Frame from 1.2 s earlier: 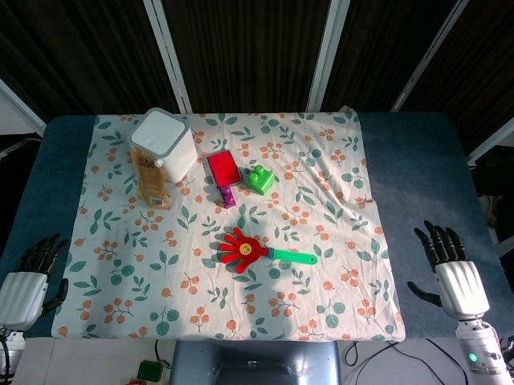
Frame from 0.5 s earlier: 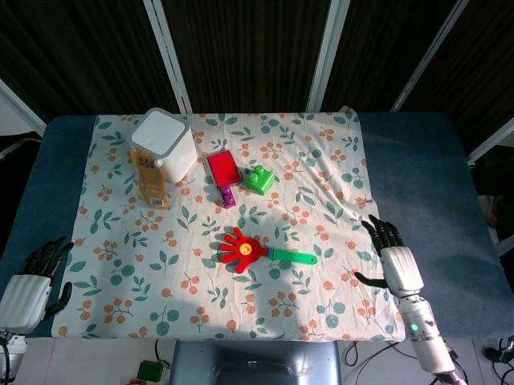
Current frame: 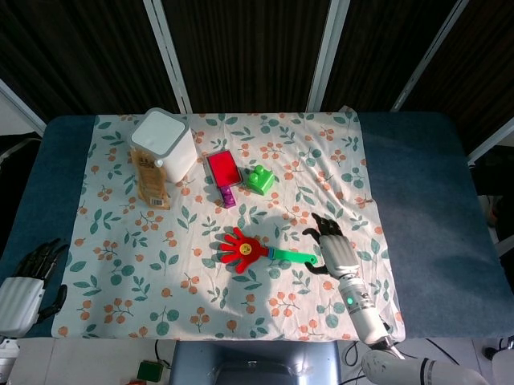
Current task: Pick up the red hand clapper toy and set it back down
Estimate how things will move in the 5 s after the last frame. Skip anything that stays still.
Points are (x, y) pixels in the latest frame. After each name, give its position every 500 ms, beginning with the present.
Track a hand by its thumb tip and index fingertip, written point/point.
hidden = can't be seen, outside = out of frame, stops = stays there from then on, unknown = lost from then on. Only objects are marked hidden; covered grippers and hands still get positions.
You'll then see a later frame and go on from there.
red hand clapper toy: (262, 252) (262, 252) (262, 252) (262, 252) (262, 252) (262, 252) (262, 249) (262, 242) (261, 238) (255, 228) (258, 235)
right robot hand: (307, 264)/(304, 233) (288, 265)/(286, 242) (284, 265)/(284, 247) (281, 264)/(281, 249) (277, 263)/(277, 249) (276, 262)/(277, 250) (277, 258)/(278, 246) (276, 252)/(278, 240) (275, 248)/(277, 237) (270, 243)/(271, 230) (275, 247)/(275, 234)

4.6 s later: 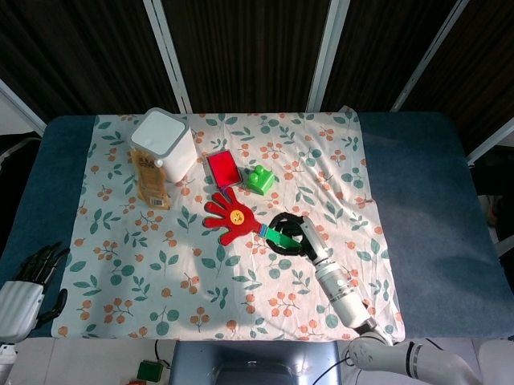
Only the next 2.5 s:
red hand clapper toy: (254, 226) (258, 238) (261, 237) (260, 240) (260, 248) (262, 250)
right robot hand: (268, 241)/(270, 228) (276, 249)/(277, 236) (279, 249)/(280, 235) (279, 252)/(280, 238) (279, 257)/(279, 245) (284, 258)/(282, 227)

